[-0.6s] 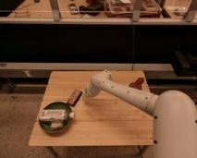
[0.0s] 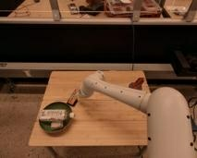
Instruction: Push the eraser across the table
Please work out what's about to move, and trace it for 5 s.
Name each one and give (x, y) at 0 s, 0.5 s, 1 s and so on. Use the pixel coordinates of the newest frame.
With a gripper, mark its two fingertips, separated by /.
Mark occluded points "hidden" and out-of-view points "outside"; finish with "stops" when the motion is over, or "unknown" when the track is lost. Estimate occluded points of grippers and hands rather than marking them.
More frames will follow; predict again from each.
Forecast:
rectangular brown and black eraser: (74, 97) (71, 96) (69, 94) (69, 94) (69, 94) (69, 94) (68, 94) (65, 92) (63, 89) (62, 87) (62, 86)
robot's right gripper: (79, 99)/(78, 99) (70, 95)/(69, 96) (69, 90)/(68, 90) (81, 92)/(80, 92) (82, 97)/(81, 97) (77, 96)/(76, 97) (73, 94)/(72, 95) (68, 93)/(67, 93) (65, 90)/(64, 90) (65, 87)/(64, 87) (74, 85)/(73, 85)

